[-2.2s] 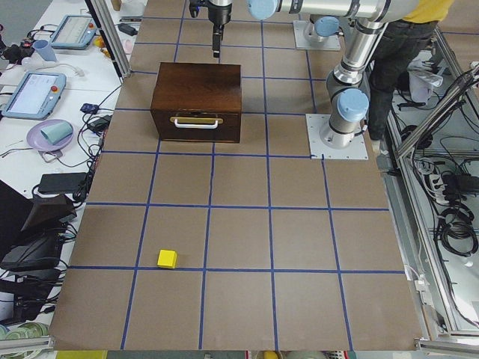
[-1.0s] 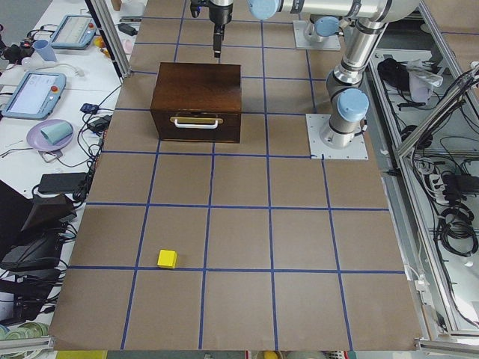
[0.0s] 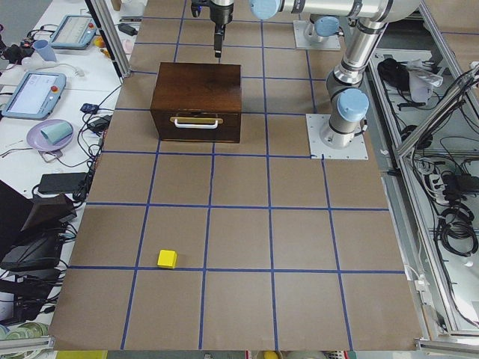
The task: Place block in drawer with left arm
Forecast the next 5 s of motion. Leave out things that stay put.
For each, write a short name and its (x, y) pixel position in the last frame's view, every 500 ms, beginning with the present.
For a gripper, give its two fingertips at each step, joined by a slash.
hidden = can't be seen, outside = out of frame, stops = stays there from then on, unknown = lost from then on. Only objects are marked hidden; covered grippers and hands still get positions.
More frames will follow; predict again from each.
robot's left gripper: (218, 58)/(220, 43) (218, 58)/(220, 43) (218, 58)/(220, 43) (213, 67)/(215, 51) (204, 100)/(206, 82) (191, 127)/(195, 107) (189, 141)/(194, 120) (192, 144)/(195, 123) (195, 142)/(196, 120) (196, 144)/(196, 123) (198, 148)/(197, 127)

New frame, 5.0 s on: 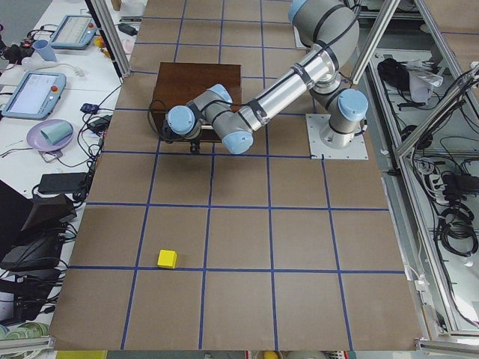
robot's left gripper: (198, 148)/(197, 127) (199, 151)/(198, 130) (198, 154)/(198, 135) (196, 157)/(196, 138) (197, 160)/(197, 141) (196, 162)/(197, 143) (196, 164)/(197, 145) (196, 167)/(197, 148) (197, 171)/(198, 152) stops

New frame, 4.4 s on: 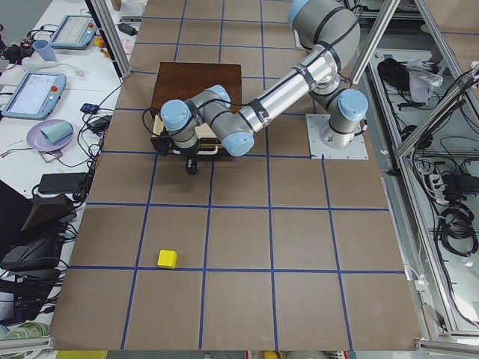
robot's left gripper: (196, 172)/(198, 153) (195, 172)/(197, 154) (196, 173)/(197, 155) (199, 179)/(199, 160) (198, 178)/(198, 156) (196, 174)/(195, 152) (185, 187)/(185, 164) (175, 210)/(176, 186) (169, 237)/(172, 212) (163, 253)/(169, 228) (161, 264)/(169, 240)

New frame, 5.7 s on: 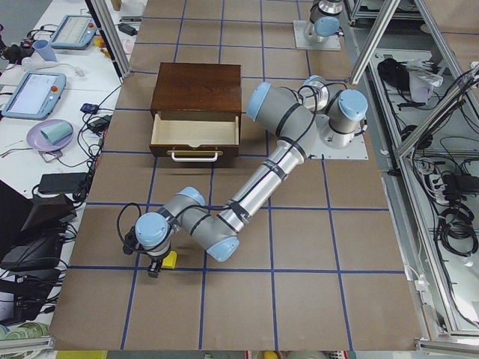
yellow block: (167, 259) (167, 259) (167, 259) (170, 244) (177, 215) (184, 186) (188, 165) (190, 146) (193, 133) stops
robot's left gripper: (159, 270)/(166, 246) (159, 269)/(166, 247) (160, 265)/(165, 251) (160, 260)/(165, 245) (164, 235)/(170, 220) (176, 197)/(180, 182) (184, 160)/(186, 146) (186, 139)/(187, 126) (188, 138)/(189, 126) (189, 134)/(190, 123) (192, 137)/(193, 125)

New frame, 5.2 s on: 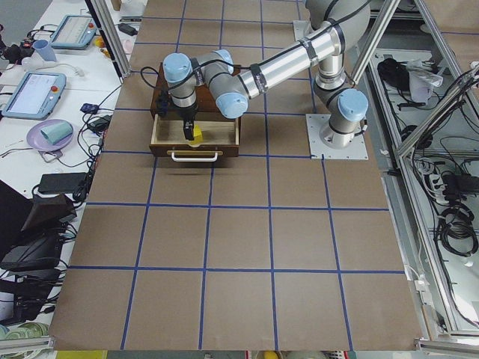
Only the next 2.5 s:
robot's left gripper: (192, 139)/(193, 121) (194, 129)/(195, 111) (210, 102)/(210, 83) (213, 80)/(214, 62) (215, 64)/(216, 49) (216, 61)/(217, 46)

